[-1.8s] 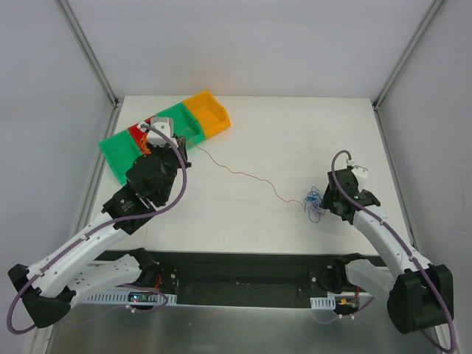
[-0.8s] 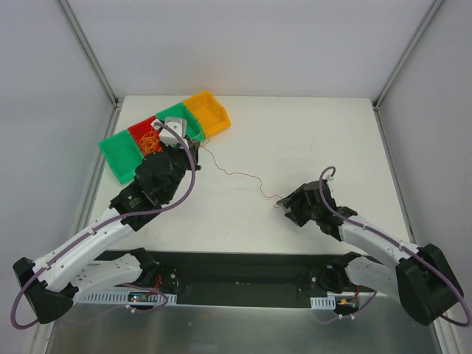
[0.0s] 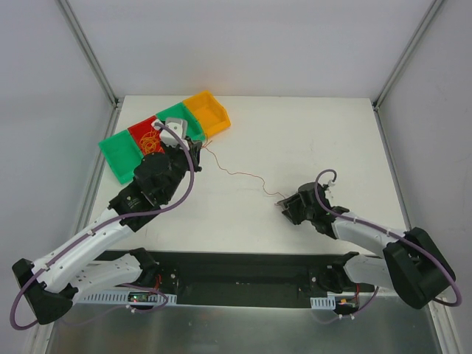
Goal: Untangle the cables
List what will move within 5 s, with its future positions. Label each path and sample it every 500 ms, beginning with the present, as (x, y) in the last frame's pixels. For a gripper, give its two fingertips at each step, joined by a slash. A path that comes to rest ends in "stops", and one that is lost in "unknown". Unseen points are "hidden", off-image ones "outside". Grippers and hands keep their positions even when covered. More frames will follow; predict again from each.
orange cable: (244, 174) (246, 176) (243, 176) (144, 160) (131, 116) (214, 159) (225, 187) (219, 204) (216, 211) (216, 212) (214, 194)
white cable: hidden (301, 198) (295, 202) (317, 199) (324, 198) hidden hidden hidden hidden hidden hidden
blue cable: hidden (301, 199) (295, 203) (316, 199) (323, 198) (322, 196) stops
blue cable: hidden (301, 199) (295, 203) (316, 199) (323, 198) (322, 196) stops
blue cable: hidden (301, 199) (295, 203) (316, 199) (323, 198) (322, 196) stops
robot's left gripper: (199, 140)/(200, 140) (185, 136)/(186, 136) (186, 136)/(187, 137) (80, 115)/(81, 114) (127, 112)/(129, 112) (174, 126)/(175, 126) (222, 148)/(223, 149) (232, 193)/(234, 194) (218, 196)/(241, 204) (224, 199)/(240, 208) (225, 207)/(226, 208)
robot's right gripper: (279, 202)/(283, 210) (305, 195)/(320, 208) (287, 200)/(305, 204) (315, 198)/(330, 204) (322, 196)/(336, 203) (319, 190)/(333, 197) (318, 188)/(332, 196) (317, 187)/(332, 195) stops

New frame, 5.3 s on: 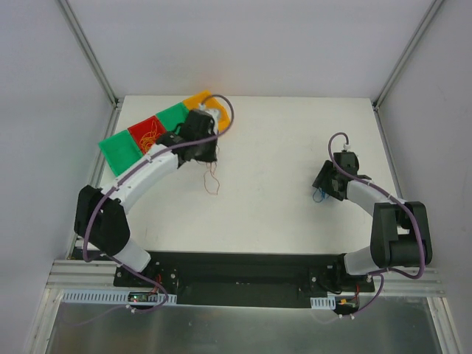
orange cable: (212, 171) (192, 128) (182, 122) hidden hidden hidden (182, 122) stops
white cable: hidden hidden hidden hidden hidden (308, 189) (309, 188) (309, 188) (306, 178) (289, 168) (271, 167)
blue cable: (321, 194) (321, 194) (321, 194) (321, 194) hidden (308, 190) (308, 190) (308, 190) (306, 187) (306, 192) (306, 197)
blue cable: (321, 194) (321, 194) (321, 194) (321, 194) hidden (308, 190) (308, 190) (308, 190) (306, 187) (306, 193) (306, 198)
blue cable: (321, 194) (321, 194) (321, 194) (321, 194) hidden (308, 190) (308, 190) (308, 190) (306, 187) (306, 193) (306, 198)
robot's left gripper: (214, 157)/(215, 157) (193, 96)/(193, 96) (177, 109)/(181, 108) (176, 115)/(190, 107) (220, 146)/(234, 143) (234, 156)/(246, 154) (244, 163)/(256, 161) (245, 164)/(257, 163) (246, 164)/(257, 164) (261, 164)/(269, 172) (260, 165)/(272, 181)
robot's right gripper: (316, 185)/(330, 192) (316, 185)/(330, 192) (316, 185)/(330, 192) (316, 185)/(330, 192) (291, 193)/(306, 196) (288, 188)/(304, 191) (308, 180)/(318, 183) (303, 174)/(308, 175) (307, 169)/(307, 169) (302, 132)/(302, 132) (263, 147)/(263, 147)

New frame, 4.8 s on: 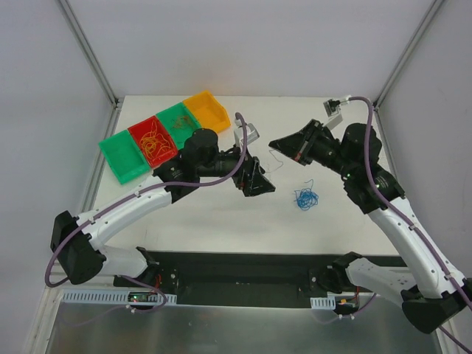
white cable: (275, 162) (262, 176) (252, 185) hidden (131, 138) (128, 148) (128, 157) (128, 163) stops
blue cable: (306, 197) (306, 197) (306, 197) (306, 197) (306, 197) (306, 197) (306, 197) (306, 197) (306, 197) (295, 196) (276, 194)
blue cable: (306, 198) (306, 198) (306, 198) (306, 198) (306, 198) (306, 198) (306, 198) (306, 198) (306, 198) (295, 200) (277, 203)
blue cable: (306, 198) (306, 198) (306, 198) (306, 198) (306, 198) (306, 198) (306, 198) (306, 198) (306, 198) (295, 200) (277, 203)
robot's left gripper: (265, 170)/(275, 185) (266, 173)/(274, 184) (266, 177)/(266, 177) (240, 154)/(241, 154) (150, 114)/(150, 114) (126, 128)/(126, 128) (114, 143)/(122, 133) (160, 139)/(171, 127) (237, 165)/(247, 161) (239, 164)/(248, 162) (247, 161)/(256, 164)
robot's right gripper: (271, 143)/(271, 143) (256, 152)/(256, 152) (262, 154)/(264, 155) (291, 185)/(311, 187) (297, 192)/(317, 193) (296, 191)/(315, 192) (296, 190)/(314, 191) (303, 190)/(322, 194) (313, 193)/(322, 197) (313, 195)/(313, 195) (288, 172)/(288, 172)

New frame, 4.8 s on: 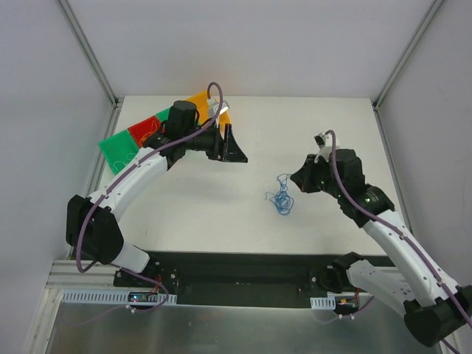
blue cable: (281, 195) (266, 192) (272, 145) (263, 123) (264, 112) (255, 136) (234, 168) (221, 193) (222, 193) (221, 192) (216, 138)
blue cable: (282, 201) (267, 205) (270, 199) (275, 203) stops
blue cable: (282, 201) (267, 205) (270, 199) (275, 203) stops
robot's left gripper: (240, 157)/(249, 158) (263, 180)/(271, 186) (270, 189)/(270, 189) (246, 162)/(247, 162) (215, 157)/(227, 153) (199, 130)/(215, 131) (185, 168)/(205, 168) (204, 190)/(222, 189) (208, 181)/(230, 183) (214, 190)/(216, 190) (205, 124)/(206, 124)
robot's right gripper: (293, 176)/(293, 176) (274, 166)/(274, 166) (286, 117)/(286, 117) (296, 97)/(296, 97) (292, 65)/(292, 65) (269, 90)/(269, 90) (237, 141)/(237, 141) (233, 175)/(240, 175) (262, 175)/(273, 176) (264, 176)/(276, 177) (268, 173)/(280, 173)

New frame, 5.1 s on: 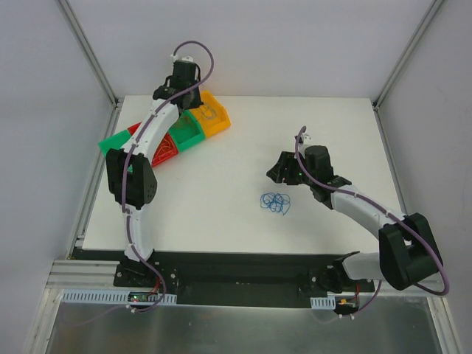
robot's left gripper: (196, 104)/(197, 104) (192, 104)/(203, 104) (195, 110)/(214, 107) (227, 148)/(249, 156) (235, 149)/(256, 162) (243, 159)/(264, 170) (268, 190)/(277, 193) (269, 196)/(278, 198) (268, 194)/(278, 196) (267, 173)/(274, 180) (275, 188)/(278, 200)
robot's right gripper: (268, 173)/(280, 173) (268, 174)/(279, 174) (268, 176)/(279, 177) (269, 181)/(280, 182) (285, 202)/(298, 205) (284, 204)/(295, 208) (284, 197)/(292, 198) (282, 195)/(282, 195) (281, 192)/(281, 192) stops

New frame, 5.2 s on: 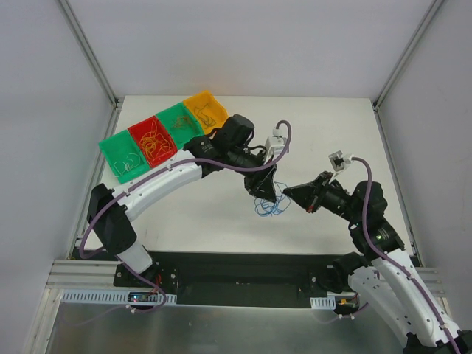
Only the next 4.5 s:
blue cable: (271, 203) (272, 202) (272, 195) (271, 192) (271, 184) (266, 170) (220, 155) hidden hidden (193, 92)
blue cable: (271, 203) (272, 202) (272, 196) (271, 194) (285, 193) (292, 183) (294, 185) (318, 192) (323, 196) (300, 194)
robot's left gripper: (276, 193)/(278, 199) (276, 192)/(276, 193) (275, 184)/(275, 185) (274, 183)/(274, 183) (258, 168)/(259, 169) (229, 149)/(230, 149) (166, 122)/(167, 122) (139, 118)/(140, 118) (174, 116)/(175, 116) (178, 78)/(179, 78)
robot's right gripper: (284, 190)/(284, 190) (285, 188)/(286, 188) (280, 194)/(289, 193) (279, 193)/(287, 190) (303, 192)/(303, 192) (349, 197)/(349, 197) (382, 207)/(382, 207) (392, 205)/(392, 205) (324, 183)/(324, 183) (314, 188)/(314, 188)

